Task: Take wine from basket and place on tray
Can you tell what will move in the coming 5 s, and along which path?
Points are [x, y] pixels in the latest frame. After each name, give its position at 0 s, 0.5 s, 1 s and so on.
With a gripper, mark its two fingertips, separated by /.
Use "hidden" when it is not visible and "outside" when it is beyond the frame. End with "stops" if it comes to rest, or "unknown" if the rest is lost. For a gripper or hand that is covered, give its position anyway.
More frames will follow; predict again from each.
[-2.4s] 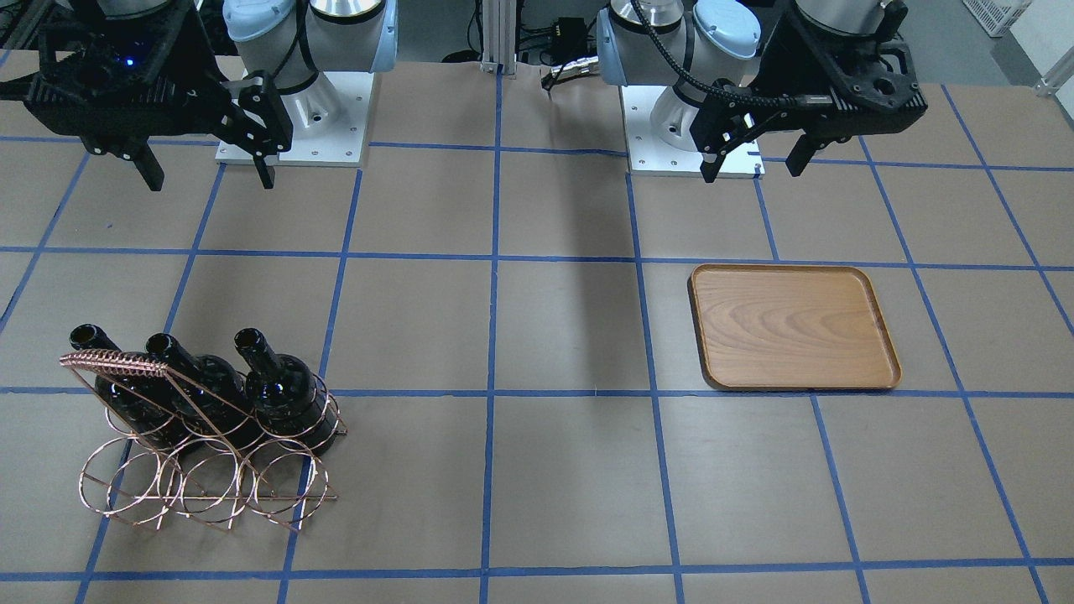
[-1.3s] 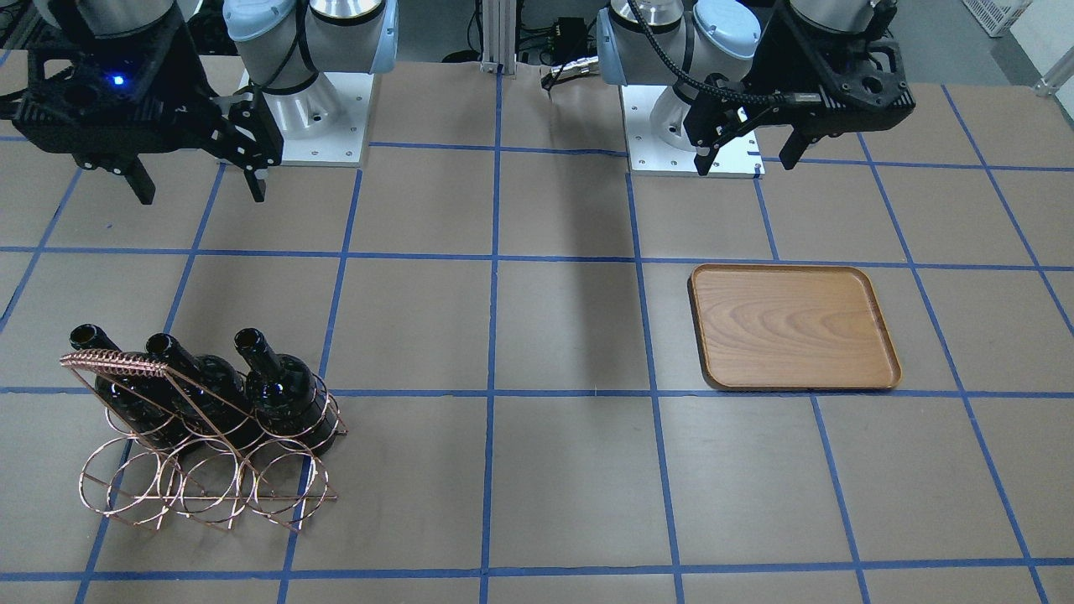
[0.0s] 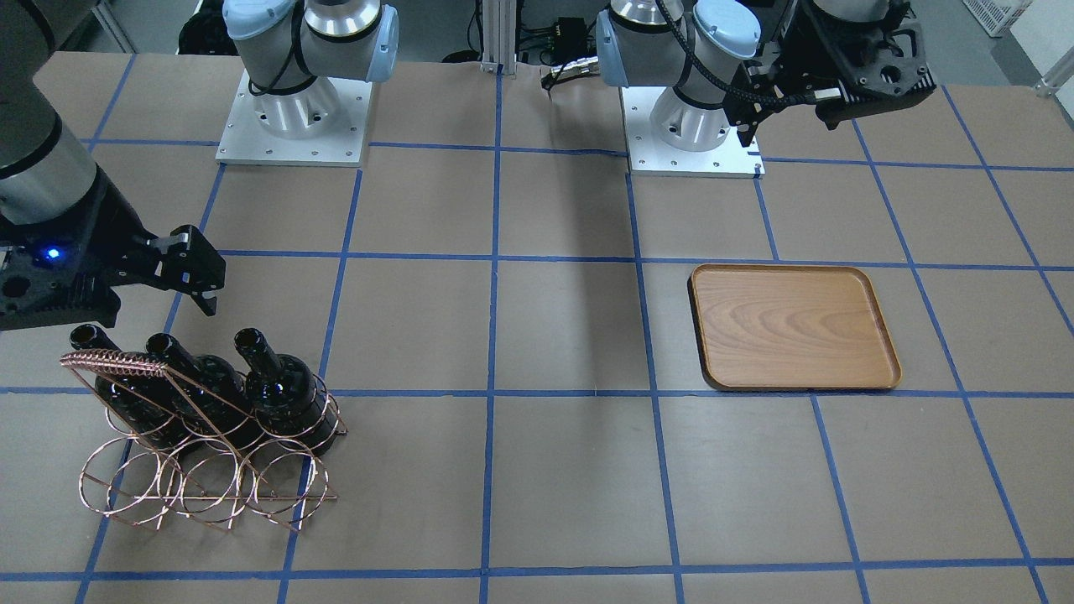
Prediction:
dark wine bottle: [205, 393] [205, 393] [205, 393] [204, 392] [203, 390] [202, 388] [230, 338] [273, 262] [326, 205] [443, 275] [514, 322]
robot's right gripper: [214, 306]/[127, 316] [212, 319]/[133, 329] [205, 339]/[128, 346] [209, 353]/[137, 358] [196, 357]/[161, 360] [190, 356]/[160, 359] [139, 283]/[103, 285] [133, 146]/[93, 146] [334, 132]/[300, 130] [498, 223]/[469, 221] [527, 271]/[499, 270]

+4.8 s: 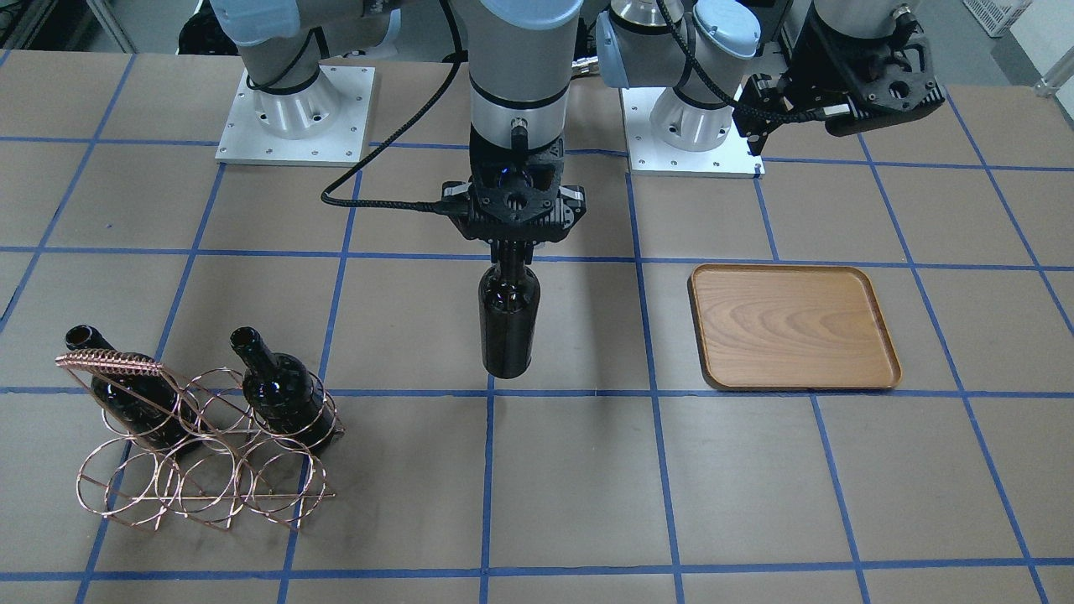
dark wine bottle: [508, 314] [520, 332] [527, 339] [530, 339] [530, 339] [530, 339] [530, 339] [530, 339] [530, 339] [531, 336] [545, 321]
robot's left gripper: [834, 133]/[757, 150] [831, 127]/[753, 144] [823, 125]/[746, 140] [806, 128]/[730, 141] [786, 157]/[711, 165] [742, 210]/[666, 221] [648, 272]/[572, 286] [590, 291]/[515, 301] [570, 293]/[497, 300] [552, 293]/[506, 297] [550, 280]/[523, 281]
robot's right gripper: [521, 257]/[493, 256] [533, 285]/[506, 284] [544, 290]/[518, 290] [554, 288]/[511, 288] [516, 255]/[432, 257] [321, 202]/[219, 208] [241, 183]/[134, 191] [240, 181]/[134, 190] [240, 182]/[135, 191] [243, 181]/[137, 189] [245, 178]/[140, 182]

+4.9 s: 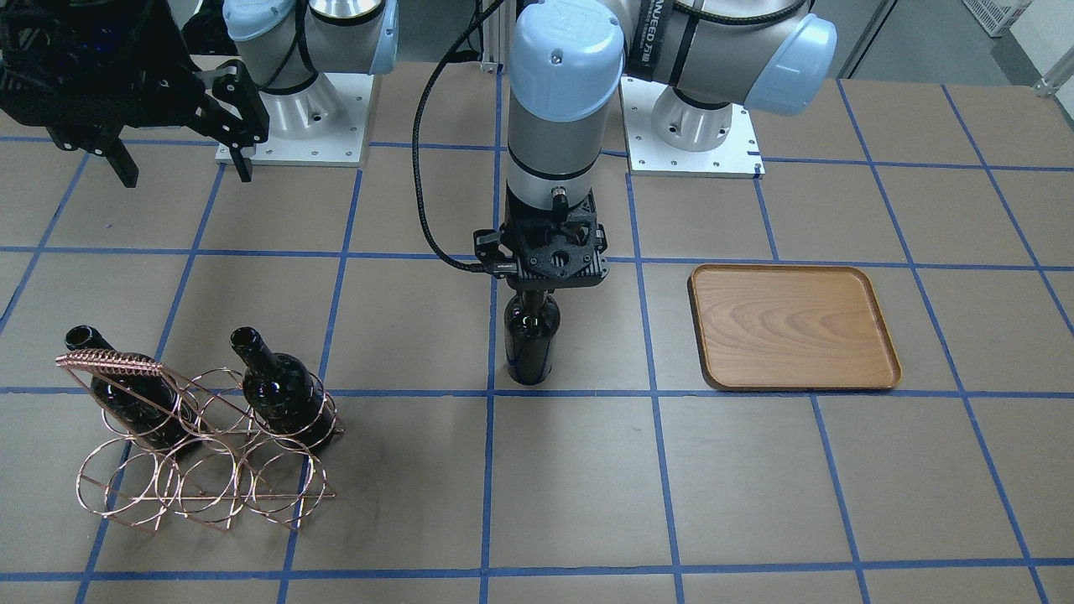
dark wine bottle: [532, 329] [613, 284] [693, 240] [730, 233] [768, 226] [805, 219] [811, 238] [816, 259] [820, 280] stops
robot's left gripper: [547, 284]/[521, 286] [593, 238]/[566, 238] [729, 187]/[702, 186] [814, 169]/[788, 166] [848, 165]/[823, 164] [858, 167]/[834, 166] [875, 195]/[851, 193] [871, 222]/[848, 220] [877, 236]/[852, 234] [916, 214]/[850, 210] [892, 171]/[819, 180]
robot's right gripper: [245, 178]/[141, 182] [249, 181]/[145, 185] [252, 192]/[145, 197] [269, 197]/[167, 204] [270, 194]/[169, 202] [265, 193]/[163, 199] [260, 192]/[158, 197] stops

